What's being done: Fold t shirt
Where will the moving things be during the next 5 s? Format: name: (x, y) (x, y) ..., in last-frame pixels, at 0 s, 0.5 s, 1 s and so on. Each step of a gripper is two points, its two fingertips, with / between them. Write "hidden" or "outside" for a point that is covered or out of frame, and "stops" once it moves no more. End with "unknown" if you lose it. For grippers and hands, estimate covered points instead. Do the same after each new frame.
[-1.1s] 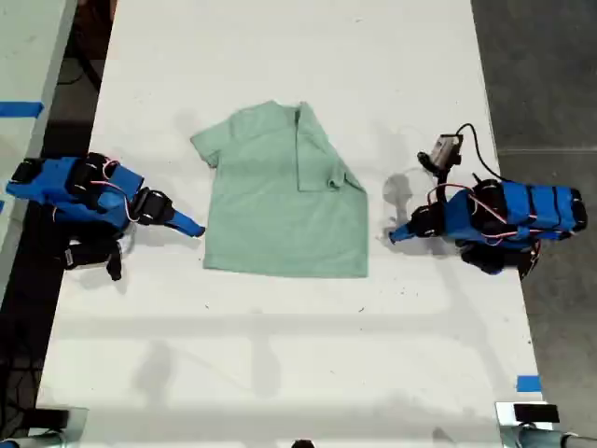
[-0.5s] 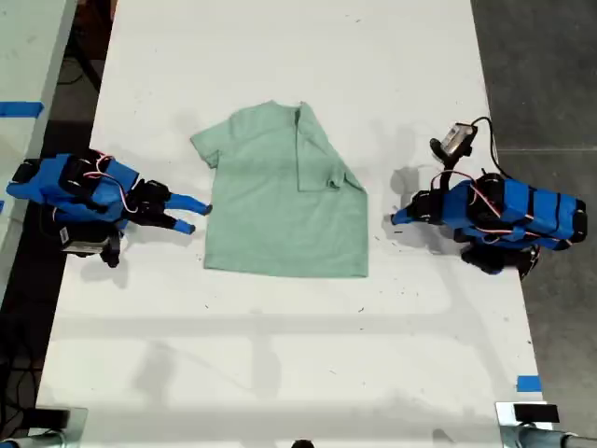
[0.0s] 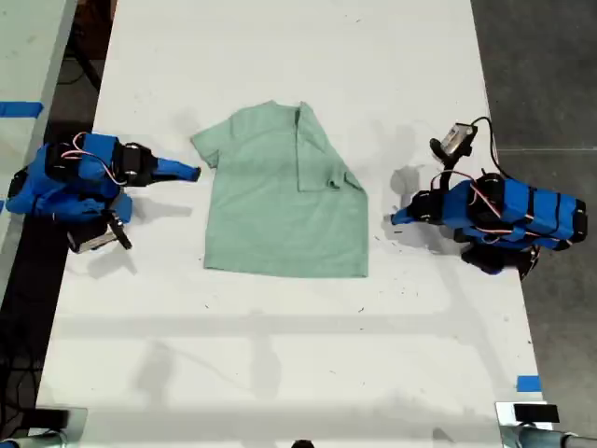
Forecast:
robot's left gripper: (201, 179)/(201, 178) (198, 124)/(212, 123) (193, 140)/(206, 139) (205, 123)/(206, 123) (284, 153)/(295, 154) (218, 94)/(218, 94) (209, 178)/(209, 178) stops

